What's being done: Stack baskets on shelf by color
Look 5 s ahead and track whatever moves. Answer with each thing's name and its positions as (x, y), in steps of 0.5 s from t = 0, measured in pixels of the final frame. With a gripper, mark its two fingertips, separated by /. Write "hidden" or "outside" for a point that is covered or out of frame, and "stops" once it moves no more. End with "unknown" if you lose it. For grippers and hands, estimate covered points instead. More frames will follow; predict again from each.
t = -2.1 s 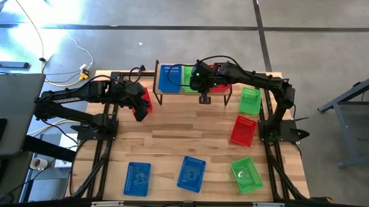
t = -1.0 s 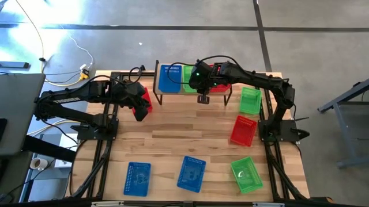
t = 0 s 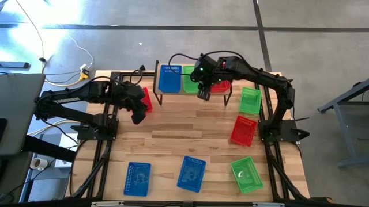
blue plastic basket: (137, 179) (137, 179) (137, 179) (137, 179) (137, 179) (137, 179) (142, 176) (153, 160) (165, 135) (170, 114) (172, 103)
robot's left gripper: (147, 108)/(148, 110) (140, 126)/(140, 129) (136, 147)/(136, 150) (136, 158)/(136, 161) (139, 161)/(138, 166) (138, 161)/(138, 167) (141, 164)/(141, 164) (148, 147)/(148, 147) (157, 124)/(157, 124) (160, 101)/(160, 101) (159, 88)/(159, 88)
robot's right gripper: (198, 87)/(200, 82) (195, 99)/(196, 93) (194, 106)/(195, 100) (194, 106)/(195, 100) (194, 106)/(195, 100) (194, 106)/(195, 101) (194, 111)/(194, 105) (193, 117)/(194, 111) (184, 117)/(185, 111) (179, 107)/(180, 101) (178, 101)/(179, 95)

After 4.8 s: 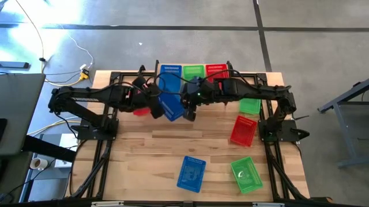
blue plastic basket: (171, 104) (173, 101) (176, 97) (176, 90) (174, 78) (172, 67) (171, 67) (171, 72) (171, 73) stops
robot's left gripper: (160, 93)/(160, 93) (164, 87)/(164, 87) (165, 85)/(166, 85) (166, 82)/(168, 86) (163, 78)/(167, 85) (152, 73)/(156, 80) (143, 74)/(148, 81) stops
robot's right gripper: (179, 103)/(180, 97) (179, 95)/(181, 89) (183, 88)/(183, 88) (184, 84)/(184, 84) (186, 78)/(186, 78) (181, 67)/(181, 67) (180, 68)/(180, 68) (179, 74)/(179, 74) (180, 74)/(180, 74) (179, 76)/(179, 76) (177, 74)/(180, 74)

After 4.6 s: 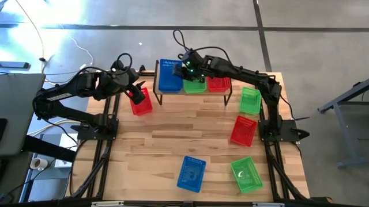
robot's left gripper: (140, 74)/(145, 81) (140, 74)/(145, 81) (139, 75)/(144, 82) (139, 78)/(144, 85) (140, 87)/(144, 94) (141, 89)/(144, 95) (142, 93)/(146, 99) (139, 102)/(142, 108) (143, 109)/(144, 116) stops
robot's right gripper: (179, 76)/(179, 76) (176, 73)/(180, 73) (178, 73)/(181, 73) (186, 76)/(189, 75) (196, 90)/(199, 87) (207, 108)/(210, 105) (220, 115)/(222, 111) (223, 118)/(226, 114) (222, 116)/(224, 113) stops

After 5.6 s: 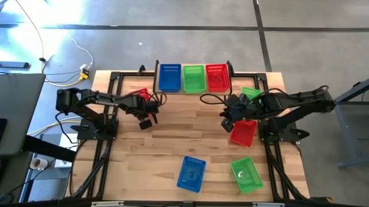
red plastic basket: (141, 102) (143, 109) (150, 119) (156, 117) (161, 115) (164, 117) (166, 116) (167, 116) stops
robot's left gripper: (143, 113)/(144, 114) (145, 120)/(145, 121) (149, 133)/(149, 133) (153, 134)/(153, 134) (155, 129)/(155, 129) (157, 129)/(157, 129) (158, 130)/(158, 130) (160, 127)/(160, 127) (161, 125)/(161, 125) (162, 130)/(161, 133) (162, 130)/(160, 138)
robot's right gripper: (220, 114)/(223, 111) (220, 115)/(222, 112) (213, 115)/(216, 111) (199, 113)/(202, 109) (189, 114)/(192, 112) (183, 117)/(187, 116) (178, 119)/(182, 118) (178, 114)/(182, 114) (179, 113)/(180, 113) (179, 111)/(179, 111) (181, 108)/(181, 108)

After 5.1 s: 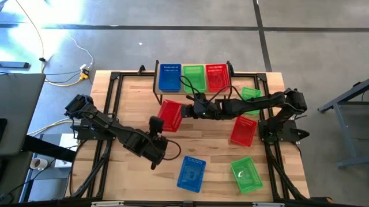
red plastic basket: (170, 116) (174, 111) (174, 112) (180, 103) (191, 88) (202, 72) (222, 59) (225, 59) (222, 66) (220, 69) (219, 72)
robot's left gripper: (161, 131)/(159, 139) (163, 128)/(162, 136) (162, 134)/(161, 141) (161, 133)/(160, 141) (159, 120)/(159, 128) (153, 96)/(156, 104) (150, 92)/(154, 100) stops
robot's right gripper: (182, 108)/(182, 108) (184, 105)/(184, 105) (185, 105)/(185, 105) (185, 106)/(185, 106) (197, 92)/(197, 92) (213, 64)/(213, 64) (232, 51)/(232, 51) (234, 51)/(234, 51) (230, 58)/(230, 58) (229, 63)/(229, 63) (226, 66)/(226, 66)

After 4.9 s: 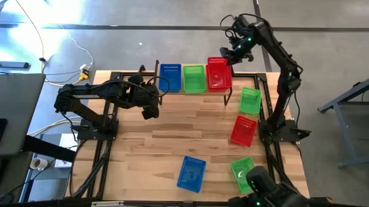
robot's left gripper: (150, 90)/(153, 98) (150, 90)/(153, 98) (150, 90)/(153, 98) (150, 90)/(153, 98) (151, 93)/(154, 101) (151, 95)/(154, 103) (152, 95)/(155, 103) (154, 92)/(157, 100) (152, 82)/(156, 89) (151, 78)/(155, 86) (151, 78)/(155, 85)
robot's right gripper: (226, 65)/(226, 65) (227, 65)/(227, 65) (226, 66)/(226, 66) (226, 65)/(229, 66) (227, 65)/(230, 64) (231, 63)/(234, 62) (241, 64)/(245, 62) (252, 80)/(256, 79) (252, 85)/(256, 85) (256, 87)/(260, 87) (259, 97)/(263, 97)

